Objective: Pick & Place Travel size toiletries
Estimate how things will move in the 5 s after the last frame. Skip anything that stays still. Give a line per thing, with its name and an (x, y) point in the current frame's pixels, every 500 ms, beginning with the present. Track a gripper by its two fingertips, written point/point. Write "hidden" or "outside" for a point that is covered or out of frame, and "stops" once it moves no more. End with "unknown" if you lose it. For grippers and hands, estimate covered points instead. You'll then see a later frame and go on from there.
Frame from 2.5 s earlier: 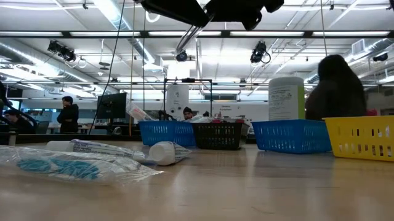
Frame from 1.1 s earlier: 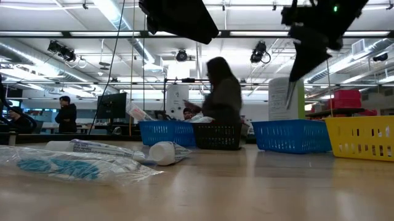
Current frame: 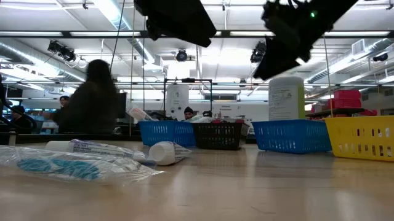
white toothpaste tube with purple print: (100, 150) (100, 151) (100, 151) (120, 138) (180, 85) (193, 79) (194, 83) (221, 80) (311, 62) (355, 99) (364, 136)
white toothpaste tube with ribbed cap: (170, 153) (170, 153) (170, 153) (177, 153) (182, 153) stops
robot's left gripper: (210, 44)/(215, 35) (139, 109)/(133, 100) (84, 156)/(70, 156) (93, 159)/(85, 160) (173, 97)/(175, 96) (186, 88)/(189, 88) (187, 89)/(190, 89) (188, 92)/(194, 90) stops
robot's right gripper: (256, 78)/(264, 79) (240, 40)/(235, 55) (248, 55)/(243, 70) (246, 50)/(240, 67) (228, 51)/(223, 72) (215, 60)/(218, 81) (215, 71)/(215, 75) (225, 73)/(225, 73) (310, 41)/(310, 41) (369, 92)/(369, 92) (363, 106)/(363, 111)

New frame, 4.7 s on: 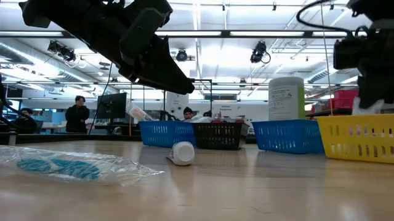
white toothpaste tube with purple print: (366, 120) (362, 146) stops
teal toothbrush in clear wrapper: (69, 166) (69, 166) (69, 166) (69, 166) (69, 166) (68, 166) (76, 151) (93, 122) (139, 80) (164, 97) (162, 120)
robot's left gripper: (188, 92)/(194, 91) (188, 92)/(194, 91) (189, 97)/(193, 94) (177, 101)/(169, 91) (71, 106)/(17, 86) (53, 151)/(5, 151) (48, 169)/(5, 175) (72, 158)/(70, 158) (158, 57)/(159, 56) (174, 100)/(176, 100) (171, 124)/(177, 124)
robot's right gripper: (362, 106)/(362, 107) (354, 98)/(352, 104) outside/(294, 10) (275, 20)/(264, 40) (269, 57)/(258, 75) (262, 58)/(255, 72) (267, 57)/(259, 70) (267, 57)/(259, 70) (268, 61)/(260, 73) (270, 67)/(262, 78) (273, 75)/(265, 86)

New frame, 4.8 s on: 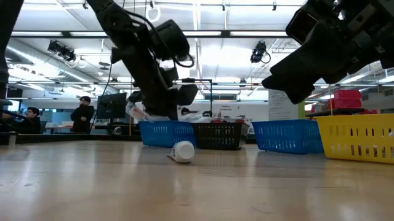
white toothpaste tube with ribbed cap: (182, 152) (182, 152) (182, 152) (182, 152) (182, 152) (182, 152) (182, 152) (182, 152) (182, 152) (185, 152) (192, 150)
teal toothbrush in clear wrapper: (162, 120) (162, 121) (164, 122) (164, 124) (164, 127) stops
robot's left gripper: (174, 121)/(178, 121) (169, 121)/(177, 122) (178, 113)/(187, 115) (164, 112)/(166, 112) (156, 125)/(156, 125) (165, 101)/(166, 101) (164, 62)/(164, 61) (178, 27)/(177, 26) (169, 28)/(168, 27) (142, 1)/(140, 0) (137, 28)/(136, 27)
robot's right gripper: (272, 72)/(264, 83) (273, 75)/(265, 86) (273, 75)/(265, 86) (273, 75)/(265, 86) (272, 75)/(265, 86) (273, 75)/(265, 86) (267, 60)/(258, 77) outside/(229, 3) (214, 34)/(215, 53) (174, 115)/(188, 124) (180, 137)/(197, 145)

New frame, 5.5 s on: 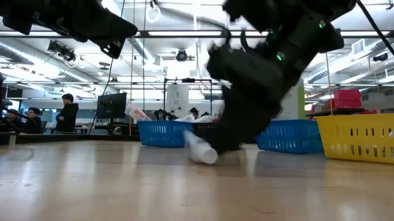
white toothpaste tube with ribbed cap: (199, 149) (177, 152) (177, 152) (177, 152) (171, 150) (172, 140) (200, 112) (333, 79) (364, 122) (364, 134) (364, 134)
robot's left gripper: (137, 31)/(136, 30) (137, 31)/(136, 30) (137, 30)/(137, 29) (140, 32)/(139, 31) (140, 32)/(139, 32) (140, 32)/(139, 32) (140, 32)/(139, 32) (140, 32)/(140, 31) (144, 36)/(143, 35) (147, 34)/(147, 33) outside
robot's right gripper: (206, 153)/(214, 155) (183, 91)/(196, 108) (188, 124)/(174, 124) (195, 136)/(166, 127) (176, 160)/(161, 149) (164, 152)/(161, 147) (183, 109)/(182, 107) (322, 74)/(319, 75) (367, 102)/(362, 102) (354, 77)/(342, 80) outside

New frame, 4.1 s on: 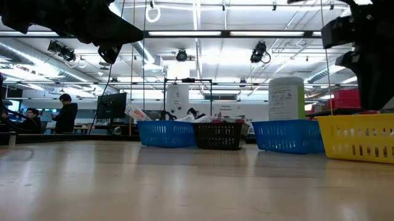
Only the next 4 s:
robot's left gripper: (144, 36)/(143, 35) (146, 21)/(145, 20) outside outside (93, 4)/(93, 4) (95, 27)/(95, 27) (92, 38)/(91, 38) (90, 41)/(90, 40) (90, 41)/(90, 41)
robot's right gripper: (372, 108)/(365, 108) (341, 55)/(329, 59) outside outside (346, 2)/(340, 6) (337, 37)/(332, 40) (334, 43)/(330, 45) stops

